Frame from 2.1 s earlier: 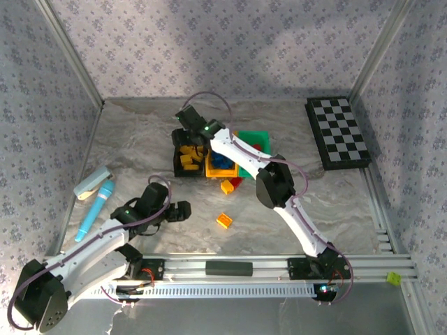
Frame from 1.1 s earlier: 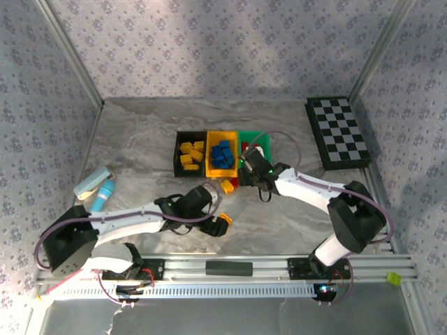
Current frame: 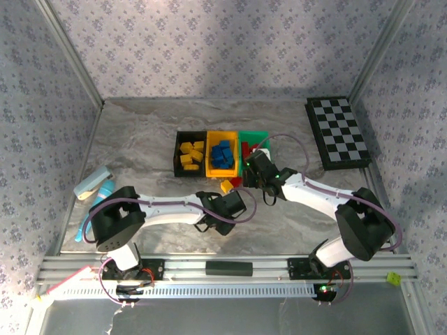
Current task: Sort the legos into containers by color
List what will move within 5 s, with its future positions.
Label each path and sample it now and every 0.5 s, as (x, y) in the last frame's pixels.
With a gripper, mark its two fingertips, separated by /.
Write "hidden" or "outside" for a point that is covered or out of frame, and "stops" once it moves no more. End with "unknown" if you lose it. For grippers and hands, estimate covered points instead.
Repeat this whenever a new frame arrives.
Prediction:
yellow lego brick: (227, 187) (227, 187) (227, 187) (227, 187) (226, 188) (226, 188) hidden hidden hidden hidden (183, 163)
robot's left gripper: (218, 217)/(227, 225) (209, 201)/(219, 208) (186, 154)/(197, 156) (183, 153)/(200, 156) (174, 163)/(192, 164) (169, 173)/(187, 174) (168, 178)/(186, 177) (168, 179)/(186, 179) (166, 184)/(185, 183) (160, 189)/(179, 187) (159, 190)/(178, 187)
robot's right gripper: (248, 176)/(263, 175) (248, 175)/(264, 175) (249, 180)/(264, 179) (244, 190)/(259, 187) (228, 188)/(243, 184) (218, 184)/(232, 180) (213, 186)/(225, 182) (215, 189)/(223, 186) (209, 180)/(216, 177) (188, 149)/(196, 147) (191, 153)/(202, 149)

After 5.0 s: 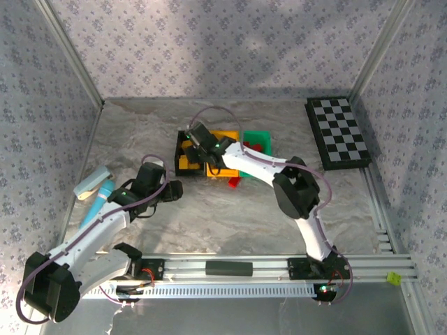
red lego brick: (234, 182) (234, 182) hidden hidden hidden hidden hidden hidden (255, 155) stops
robot's left gripper: (159, 190)/(178, 187) (164, 187)/(182, 185) (165, 188)/(183, 186) (165, 190)/(183, 188) (165, 192)/(182, 191) (165, 191)/(183, 190) (166, 193)/(183, 191) (166, 196)/(183, 194) (163, 195)/(181, 193) (137, 183)/(157, 176) (115, 179)/(138, 167)
robot's right gripper: (192, 153)/(202, 150) (224, 175)/(236, 173) (229, 184)/(242, 182) (224, 183)/(239, 184) (230, 180)/(239, 182) (242, 192)/(249, 193) (255, 175)/(262, 176) (252, 154)/(266, 156) (256, 160)/(271, 160) (289, 157)/(308, 159) (319, 163)/(340, 171)

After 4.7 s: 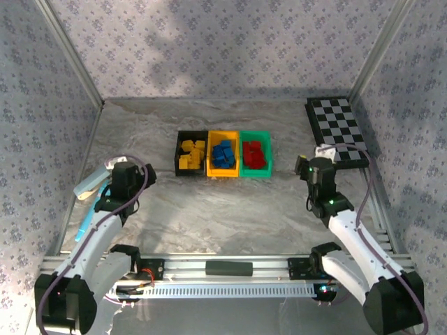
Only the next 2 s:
robot's left gripper: (123, 180)/(146, 169) (112, 174)/(136, 163) (119, 167)/(143, 162) (125, 161)/(149, 158) (126, 161)/(150, 158)
robot's right gripper: (304, 157)/(325, 162) (315, 163)/(335, 169) (299, 162)/(319, 163) stops

